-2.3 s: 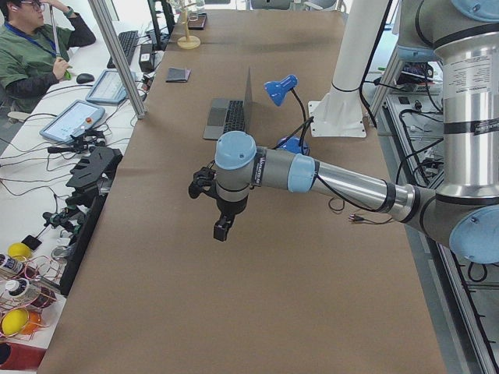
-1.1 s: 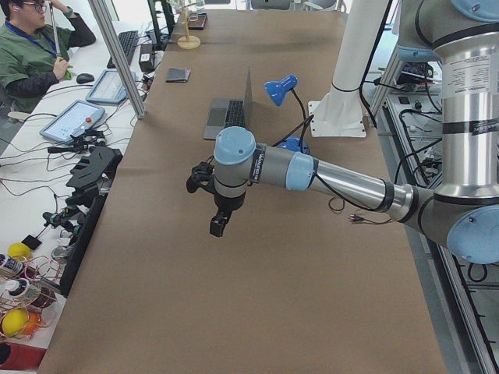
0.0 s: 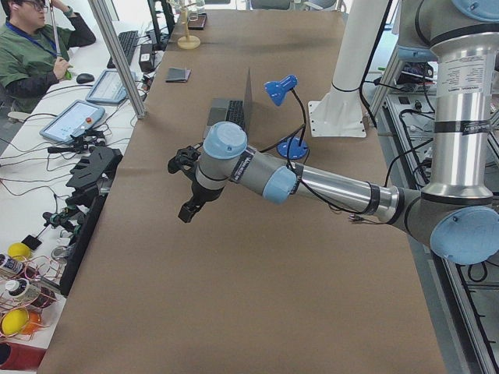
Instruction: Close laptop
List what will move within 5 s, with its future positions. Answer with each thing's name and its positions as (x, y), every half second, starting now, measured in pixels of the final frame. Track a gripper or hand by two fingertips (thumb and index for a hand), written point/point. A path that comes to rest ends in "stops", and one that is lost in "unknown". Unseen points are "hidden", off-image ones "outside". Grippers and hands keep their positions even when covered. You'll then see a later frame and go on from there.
hand on the right: (48, 4)/(42, 0) (48, 4)/(43, 0) (51, 3)/(46, 0) (56, 2)/(52, 0) (112, 28)/(116, 26) outside outside outside outside outside (56, 2)/(52, 0)
robot's left gripper: (187, 219)/(208, 200) (186, 217)/(207, 198) (193, 194)/(210, 172) (204, 161)/(215, 138) (212, 136)/(219, 118) (228, 116)/(228, 116) (241, 108)/(241, 108) (247, 108)/(247, 108) (251, 107)/(251, 107) (255, 108)/(255, 108) (256, 105)/(256, 105)
robot's right gripper: (262, 3)/outside (262, 2)/outside (261, 1)/outside (259, 8)/(259, 6) (259, 22)/(260, 21) (260, 32)/(260, 32) (264, 42)/(264, 42) (266, 49)/(266, 49) (267, 58)/(267, 58) (264, 67)/(264, 67) (257, 71)/(257, 71)

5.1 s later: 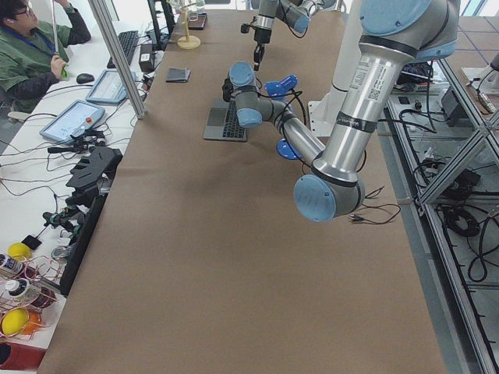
robot's left gripper: (256, 105)/(256, 105) (255, 106)/(255, 106) (252, 106)/(252, 106) (241, 107)/(241, 107) (232, 109)/(232, 109) (223, 112)/(223, 112) (214, 118)/(214, 118) (207, 124)/(207, 124) (207, 131)/(207, 131) (205, 129)/(205, 129) (201, 121)/(201, 121)
robot's right gripper: (256, 72)/(256, 72) (252, 74)/(252, 74) (247, 74)/(247, 74) (239, 76)/(239, 76) (233, 81)/(233, 81) (230, 85)/(230, 85) (226, 89)/(226, 89) (222, 95)/(222, 95) (220, 99)/(220, 99) (215, 96)/(215, 96) (211, 78)/(211, 78)

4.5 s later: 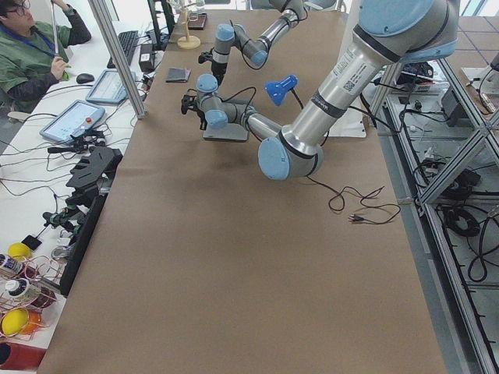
robot's left gripper: (204, 128)/(204, 128) (200, 121)/(200, 121) (198, 141)/(203, 136) (191, 184)/(205, 167) (205, 236)/(219, 215) (220, 270)/(230, 244) (225, 273)/(234, 247) (227, 275)/(236, 248) (227, 274)/(236, 248) (228, 275)/(237, 248) (232, 278)/(240, 251)
robot's right gripper: (215, 95)/(215, 95) (211, 77)/(211, 77) (210, 59)/(212, 57) (226, 40)/(226, 32) (244, 21)/(244, 14) (260, 19)/(261, 12) (261, 19)/(261, 11) stops

